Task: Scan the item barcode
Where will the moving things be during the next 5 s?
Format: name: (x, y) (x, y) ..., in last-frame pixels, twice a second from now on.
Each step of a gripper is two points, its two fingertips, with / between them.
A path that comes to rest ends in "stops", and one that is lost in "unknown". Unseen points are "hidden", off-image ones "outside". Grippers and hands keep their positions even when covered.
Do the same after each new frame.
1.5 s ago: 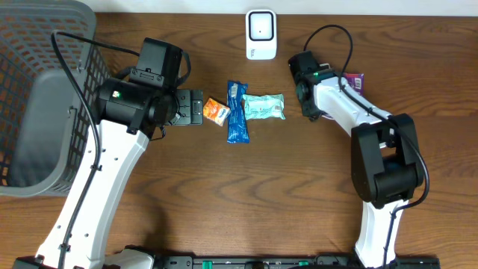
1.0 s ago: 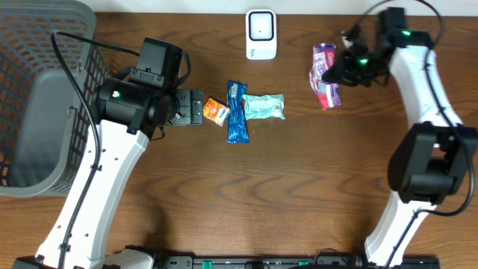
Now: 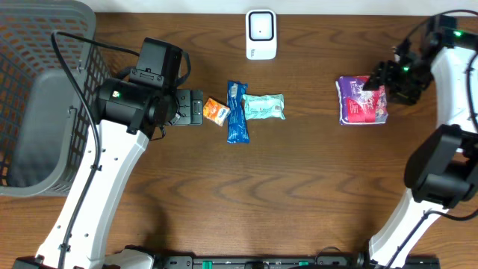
mint green packet: (264, 106) (264, 106) (264, 107) (263, 111) (262, 113) (262, 113) (266, 111) (273, 108) (277, 106) (284, 106) (304, 98)
right gripper: (364, 88)/(385, 101) (321, 93)/(342, 101) (279, 98)/(298, 101) (272, 115)/(289, 113) (269, 122)/(287, 124) (255, 116)/(273, 127) (258, 111)/(272, 122) (272, 106)/(280, 111) (282, 105)/(286, 108) (284, 109)/(288, 112) (295, 102)/(300, 105)

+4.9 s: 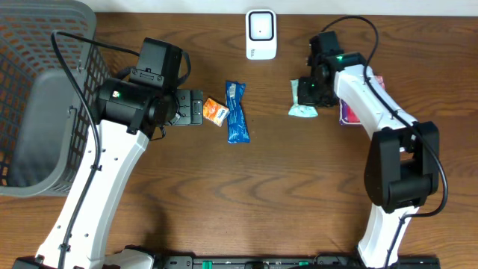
purple and red pouch: (362, 99) (362, 99) (362, 99) (362, 99) (362, 99) (362, 99) (362, 100) (363, 96) (359, 71) (297, 26) (256, 20)
mint green packet: (303, 98) (308, 100) (313, 102) stops
right gripper: (300, 101)/(305, 104) (276, 107)/(283, 110) (253, 112)/(261, 116) (242, 119)/(252, 122) (268, 116)/(279, 120) (346, 85)/(361, 91) (375, 92)/(385, 96) (370, 94)/(377, 99) (369, 69)/(374, 75) (308, 23)/(313, 29) (266, 22)/(270, 29)

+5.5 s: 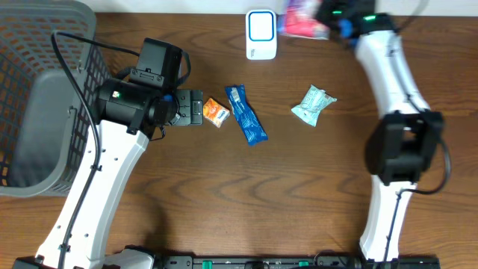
purple and red pouch: (306, 13) (393, 60) (463, 97) stops
mint green packet: (314, 105) (314, 105) (314, 105) (313, 105) (307, 108) (302, 111) (304, 112) (304, 110) (294, 95) (306, 100) (315, 107)
right gripper: (316, 14)/(320, 20) (384, 39)/(397, 54) (415, 64)/(435, 84) (322, 93)/(337, 100) (309, 105)/(316, 109) (301, 106)/(305, 108) (296, 112)/(301, 114) (293, 117)/(298, 118) (288, 95)/(292, 98) (303, 99)/(307, 103) (322, 95)/(341, 103)

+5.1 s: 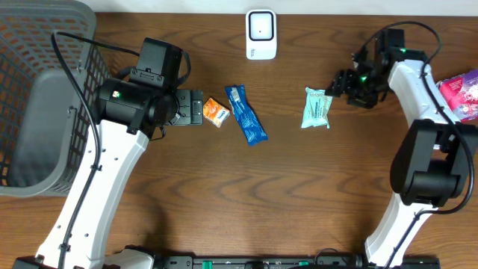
mint green packet: (317, 108) (316, 108) (302, 95) (265, 28) (272, 25) (385, 57) (424, 85) stops
blue Oreo pack: (246, 114) (246, 114) (246, 114) (246, 114) (246, 114) (246, 114) (246, 114) (246, 114) (246, 114) (245, 114) (257, 111)
right gripper: (326, 93)/(348, 102) (312, 102)/(327, 111) (303, 93)/(308, 97) (265, 28)/(270, 34) (273, 23)/(277, 28) (381, 50)/(387, 54) (401, 71)/(408, 75) (308, 69)/(318, 72) (258, 104)/(268, 107) (247, 118)/(255, 121) (257, 117)/(262, 120)

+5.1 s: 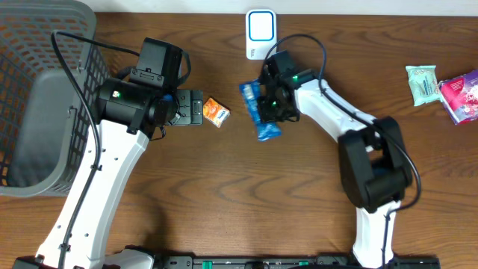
blue Oreo pack: (260, 110) (320, 102) (305, 107) (314, 113) (315, 113) (317, 113) (319, 112) (321, 112) (299, 106) (305, 116) (317, 121)
right gripper: (259, 117)/(264, 120) (300, 120)/(308, 117) (267, 144)/(276, 138) (300, 102)/(314, 102) (315, 108)/(323, 111) (313, 114)/(320, 115) (310, 121)/(318, 119) (308, 128)/(316, 123) (295, 109)/(299, 113) (310, 116)/(318, 121) (324, 113)/(341, 123)

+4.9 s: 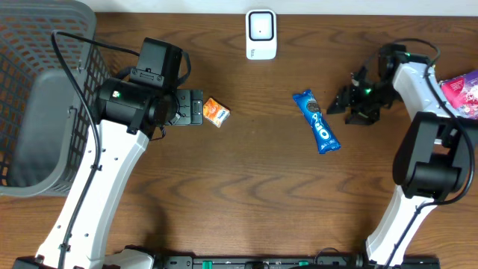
blue Oreo pack: (317, 121) (317, 121) (299, 120) (290, 108) (286, 85) (286, 56) (347, 49) (411, 87) (420, 96) stops
right gripper: (327, 112)/(346, 123) (311, 118)/(323, 123) (294, 115)/(300, 119) (284, 97)/(289, 101) (280, 72)/(285, 76) (280, 43)/(285, 48) (339, 35)/(345, 40) (401, 69)/(414, 75) (327, 71)/(350, 78) (234, 94)/(251, 100) (216, 109)/(228, 114)

